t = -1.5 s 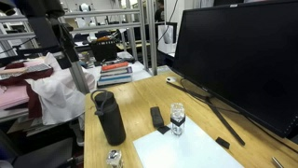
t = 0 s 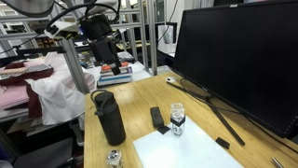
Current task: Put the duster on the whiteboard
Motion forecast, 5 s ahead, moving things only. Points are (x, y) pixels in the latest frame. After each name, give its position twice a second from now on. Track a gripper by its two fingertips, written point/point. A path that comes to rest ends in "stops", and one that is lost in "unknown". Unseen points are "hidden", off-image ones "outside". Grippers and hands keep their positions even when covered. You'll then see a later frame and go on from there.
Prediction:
gripper: (119, 73)/(119, 66) (121, 72)/(123, 65) (134, 85)/(141, 74) (143, 100)/(154, 90) (144, 99)/(155, 89) (148, 108)/(160, 99) (155, 114)/(168, 105) (152, 118)/(167, 111) (147, 122)/(161, 116) (143, 122)/(158, 117) (148, 121)/(163, 115)

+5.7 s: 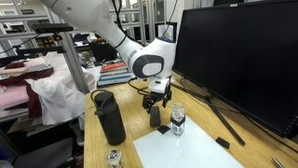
black duster: (155, 117) (155, 117) (154, 117) (154, 118) (153, 118) (155, 114) (158, 107) (161, 99) (162, 98) (163, 98) (160, 103)
gripper: (149, 113)/(163, 107) (143, 113)/(158, 110) (144, 118)/(160, 115) (145, 118)/(160, 116) (149, 119)/(157, 118) (151, 118)/(159, 116) (152, 109)/(160, 106) (158, 100)/(165, 96) (160, 99)/(169, 95) (158, 99)/(168, 96) (154, 104)/(166, 101)

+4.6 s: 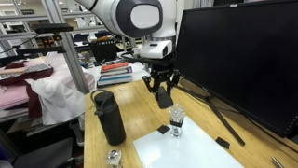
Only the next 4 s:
black duster: (163, 98) (159, 104) (156, 114) (155, 120) (155, 121) (163, 131) (171, 142) (175, 151) (179, 160)
gripper: (158, 100)/(169, 97) (153, 105)/(165, 103) (149, 119)/(164, 118) (148, 122)/(163, 121) (148, 122)/(163, 121) (154, 130)/(169, 131) (172, 146)/(187, 149) (176, 157)/(190, 163) (174, 154)/(191, 163)

